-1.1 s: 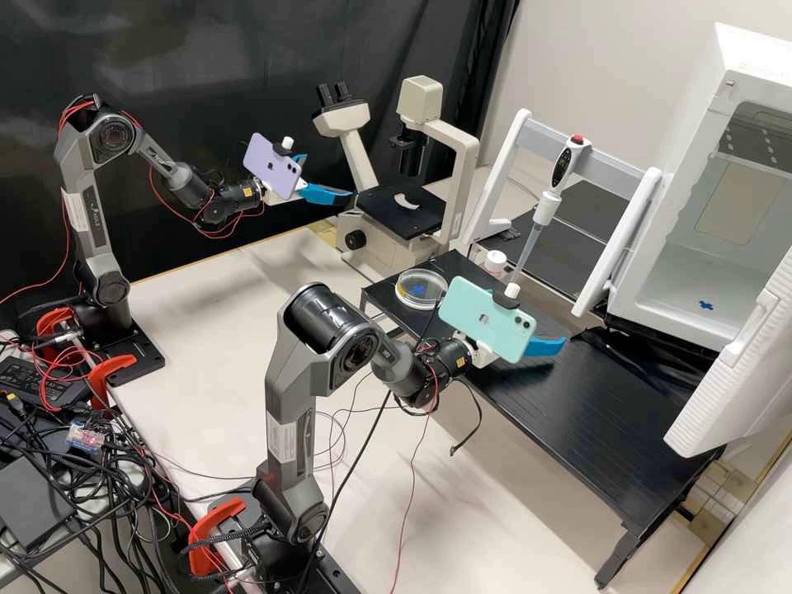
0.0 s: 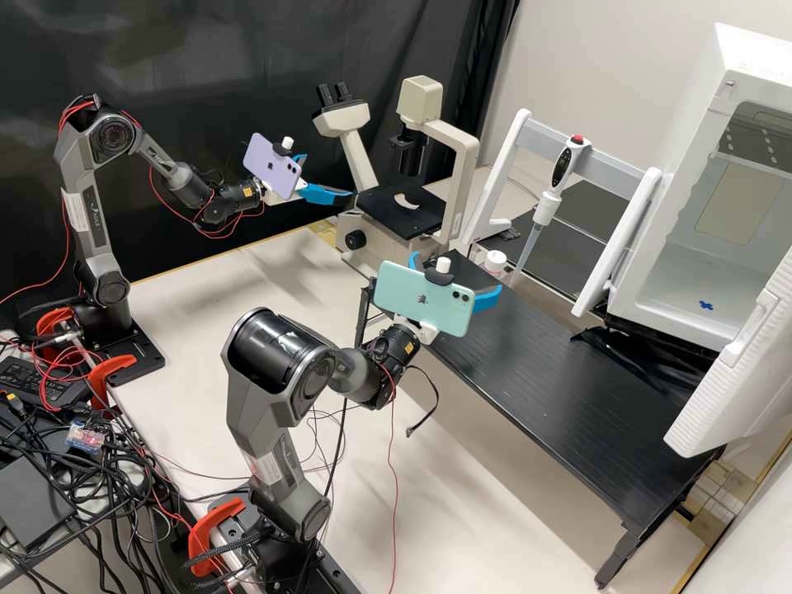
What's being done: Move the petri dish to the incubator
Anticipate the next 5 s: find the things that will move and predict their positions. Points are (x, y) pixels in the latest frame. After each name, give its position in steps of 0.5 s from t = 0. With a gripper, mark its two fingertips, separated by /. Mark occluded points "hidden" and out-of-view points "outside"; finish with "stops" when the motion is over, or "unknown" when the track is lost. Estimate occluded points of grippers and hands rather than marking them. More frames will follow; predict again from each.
clear petri dish: hidden hidden (421, 288) (421, 288) (421, 288) (436, 294) (500, 316) (609, 342) (681, 332) (703, 309) (708, 303)
robot's right gripper: (502, 291)/(430, 258) (458, 296)/(386, 274) (445, 295)/(403, 282) (448, 293)/(406, 279) (449, 293)/(408, 279) (451, 295)/(410, 280) (517, 329)/(477, 305) (636, 360)/(596, 325) (732, 361)/(691, 322) (748, 334)/(708, 297) (728, 315)/(687, 284)

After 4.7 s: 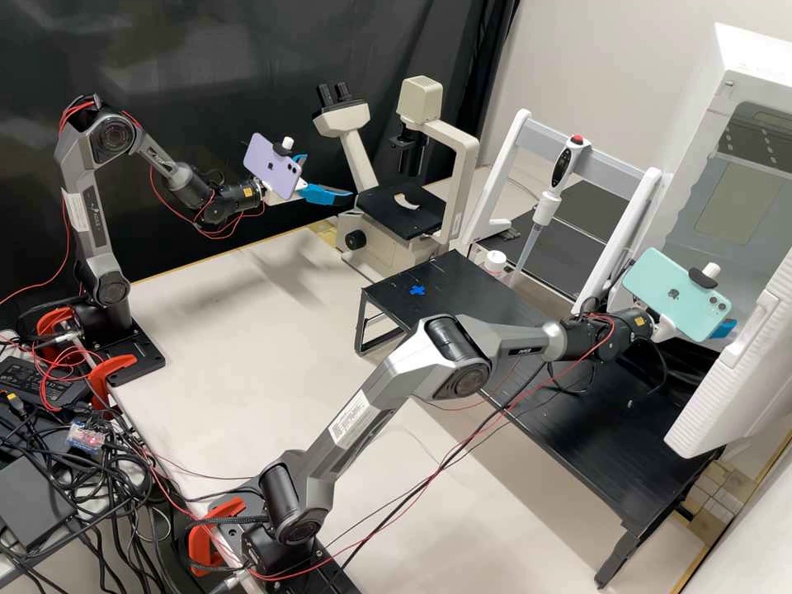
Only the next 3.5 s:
robot's right gripper: (735, 321)/(695, 287) (731, 317)/(690, 287) (741, 325)/(701, 294) (760, 349)/(694, 293) (753, 353)/(686, 296) (718, 372)/(652, 307) (641, 361)/(572, 297) (541, 346)/(471, 292)

